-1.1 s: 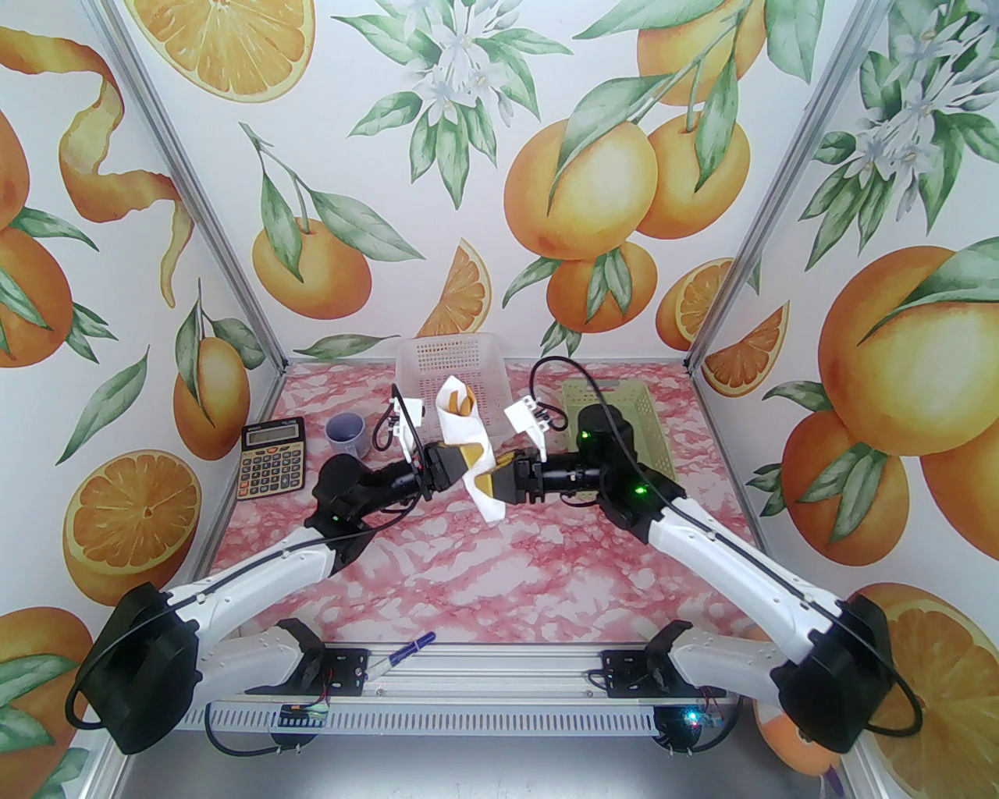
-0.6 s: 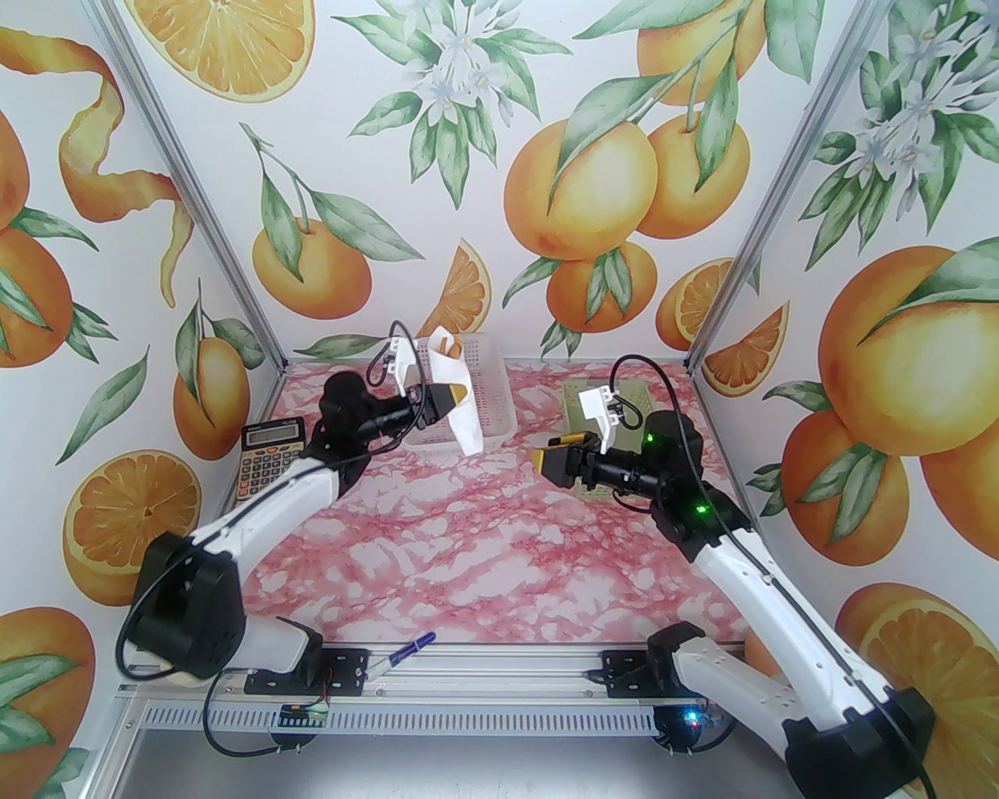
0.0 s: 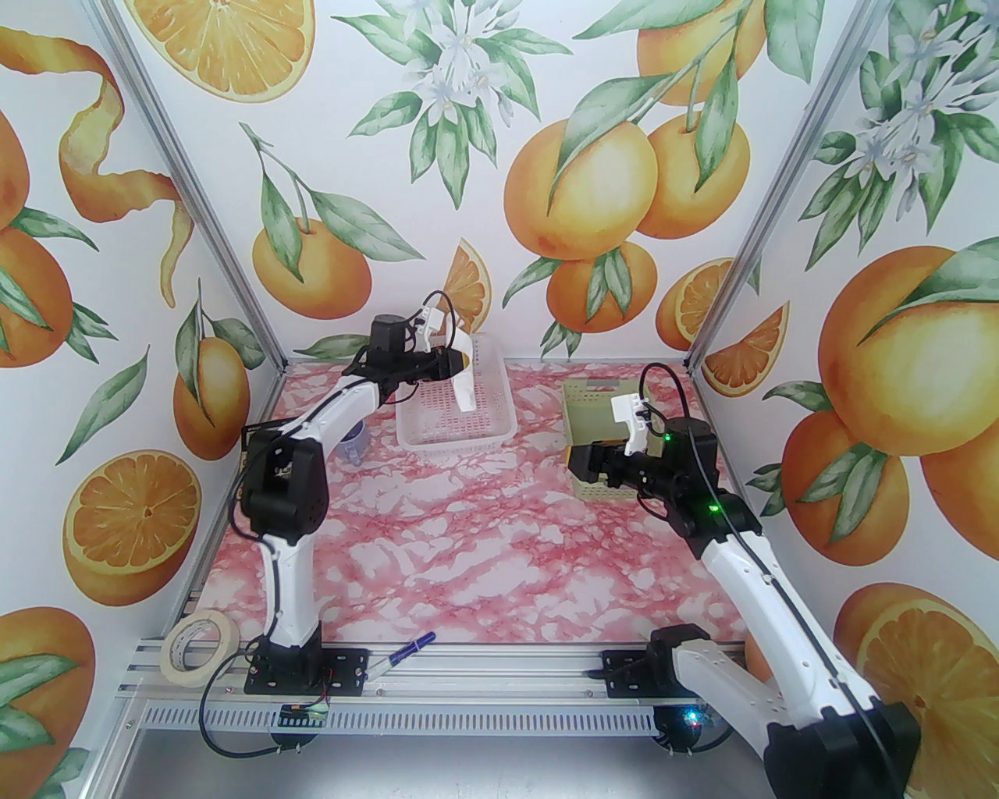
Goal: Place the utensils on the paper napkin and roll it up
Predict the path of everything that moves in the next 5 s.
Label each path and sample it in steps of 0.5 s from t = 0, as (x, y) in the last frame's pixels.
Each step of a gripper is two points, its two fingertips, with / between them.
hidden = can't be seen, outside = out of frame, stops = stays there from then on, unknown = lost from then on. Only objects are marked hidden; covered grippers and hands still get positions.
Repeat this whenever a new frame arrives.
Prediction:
rolled white napkin with utensils: (454, 359) (462, 370) (475, 403) (477, 403) (480, 404) (482, 404) (476, 404) (468, 404) stops
pink plastic basket: (454, 393) (454, 393) (454, 393) (454, 393) (454, 393) (454, 393) (448, 393) (442, 393) stops
left gripper: (470, 362)/(467, 357) (475, 371)/(471, 367) (479, 396)/(476, 392) (483, 396)/(480, 391) (488, 396)/(484, 391) (492, 396)/(489, 390) (489, 396)/(485, 389) (484, 396)/(481, 389) (476, 398)/(473, 389) (471, 398)/(465, 384) (462, 379)/(456, 363)

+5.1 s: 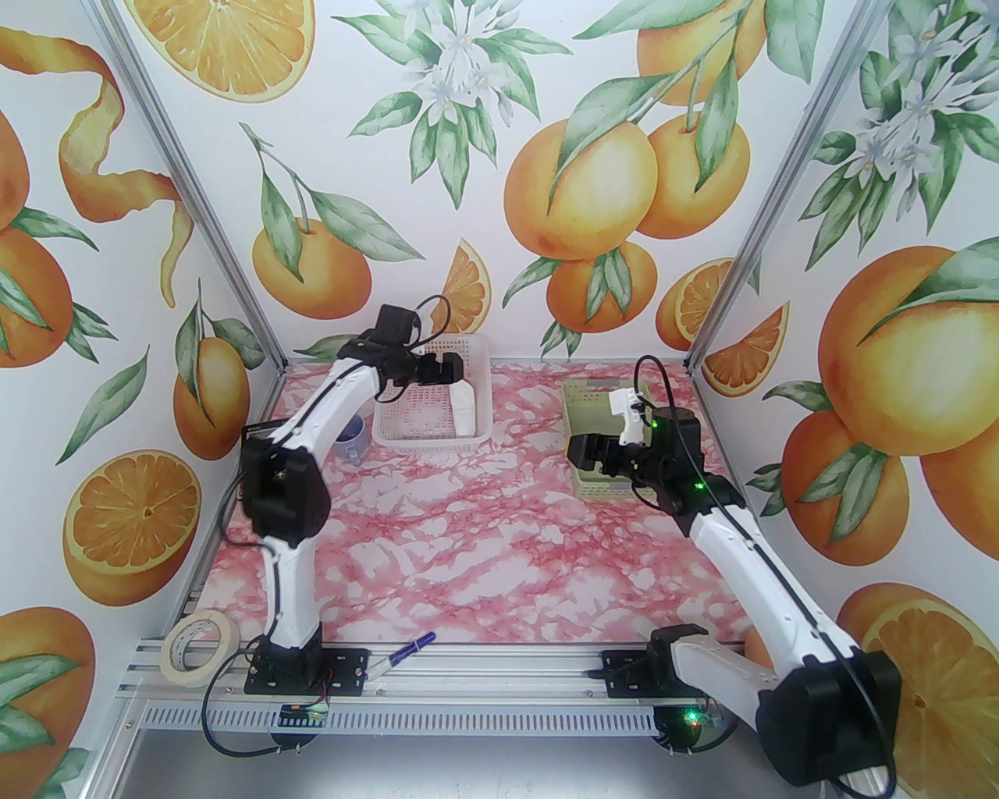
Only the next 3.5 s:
left gripper: (460, 375)/(454, 359) (413, 421)/(404, 409) (365, 468)/(353, 459) (360, 466)/(342, 459) (366, 462)/(339, 457) (371, 457)/(333, 454) (370, 453)/(331, 450) (372, 443)/(332, 442)
right gripper: (567, 449)/(584, 437) (585, 457)/(603, 446) (604, 465)/(621, 456) (600, 455)/(630, 451) stops

